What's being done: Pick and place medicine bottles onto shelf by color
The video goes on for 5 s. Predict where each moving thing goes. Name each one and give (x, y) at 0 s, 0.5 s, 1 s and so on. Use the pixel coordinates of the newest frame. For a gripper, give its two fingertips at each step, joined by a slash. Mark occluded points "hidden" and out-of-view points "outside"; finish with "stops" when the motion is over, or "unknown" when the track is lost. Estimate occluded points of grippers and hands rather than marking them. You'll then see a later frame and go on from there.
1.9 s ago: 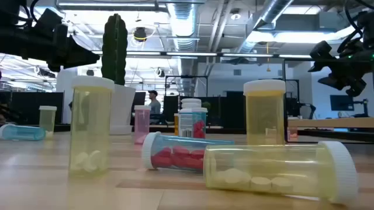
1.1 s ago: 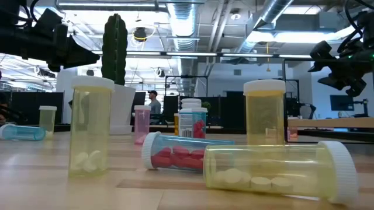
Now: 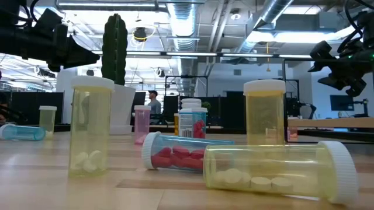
robot's right gripper: (307, 71)/(318, 81) (307, 71)/(318, 81) (309, 70)/(320, 80) (303, 67)/(311, 79) (300, 36)/(304, 49) (304, 5)/(307, 18) (282, 5)/(289, 14) (275, 17)/(284, 23) (280, 39)/(292, 43) (287, 74)/(301, 74) (284, 97)/(297, 97)

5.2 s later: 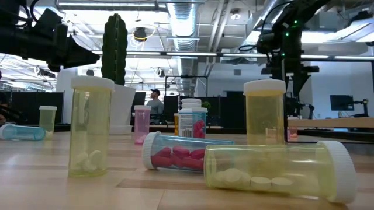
red pill bottle with white cap: (292, 129) (292, 129) (292, 129) (292, 129) (292, 129) (292, 129) (292, 129) (292, 129) (292, 129) (292, 129) (278, 100)
robot's right gripper: (283, 97)/(295, 96) (286, 96)/(296, 95) (286, 97)/(299, 98) (290, 112)/(303, 110) (285, 112)/(299, 110) (283, 111)/(298, 109) (285, 111)/(300, 109) (292, 121)/(309, 119) (284, 121)/(301, 120) (289, 121)/(296, 120) (276, 101)/(283, 101)

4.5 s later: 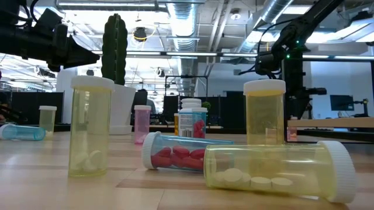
red pill bottle with white cap: (292, 129) (278, 100) (264, 68) (286, 27) (329, 6) hidden hidden hidden hidden hidden hidden
robot's right gripper: (289, 121)/(296, 120) (276, 101)/(283, 101) (262, 60)/(268, 63) (268, 9)/(272, 20) outside outside outside outside outside outside outside

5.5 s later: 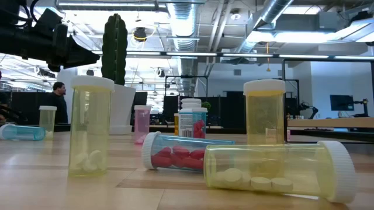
robot's right gripper: outside outside outside outside outside outside (342, 18)/(349, 31) (258, 29)/(263, 37) (238, 58)/(245, 64) (237, 57)/(244, 64) (243, 63)/(250, 68)

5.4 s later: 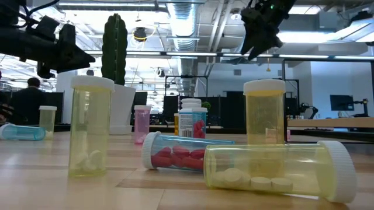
robot's left gripper: (90, 65)/(95, 61) (89, 67)/(94, 62) (95, 51)/(97, 43) (93, 54)/(96, 46) (98, 39)/(99, 29) (97, 23)/(95, 12) (97, 21)/(95, 10) (97, 19)/(94, 8) (99, 25)/(96, 15) stops
robot's right gripper: (240, 53)/(248, 59) (241, 51)/(248, 56) (243, 54)/(249, 58) (243, 54)/(249, 58) (243, 54)/(249, 58) (256, 65)/(264, 68) (262, 94)/(267, 93) (264, 98)/(269, 96) (273, 109)/(280, 106) (274, 126)/(283, 121) (277, 135)/(286, 130)

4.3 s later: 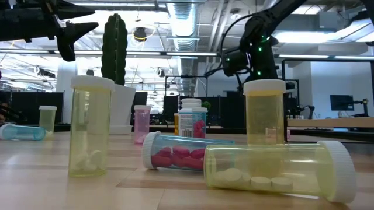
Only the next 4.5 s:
pink pill bottle with white cap: (278, 135) (278, 135) (273, 132) (267, 128) (229, 90) (199, 44) (175, 7) hidden hidden hidden
robot's left gripper: (99, 24)/(96, 13) (99, 24)/(96, 14) (99, 24)/(96, 14) (99, 24)/(96, 14) (93, 4)/outside outside outside outside outside outside
robot's right gripper: (273, 122)/(282, 118) (277, 132)/(286, 127) (274, 135)/(280, 132) (268, 130)/(272, 128) (224, 90)/(227, 90) (195, 37)/(198, 40) (172, 2)/(175, 7) outside outside outside

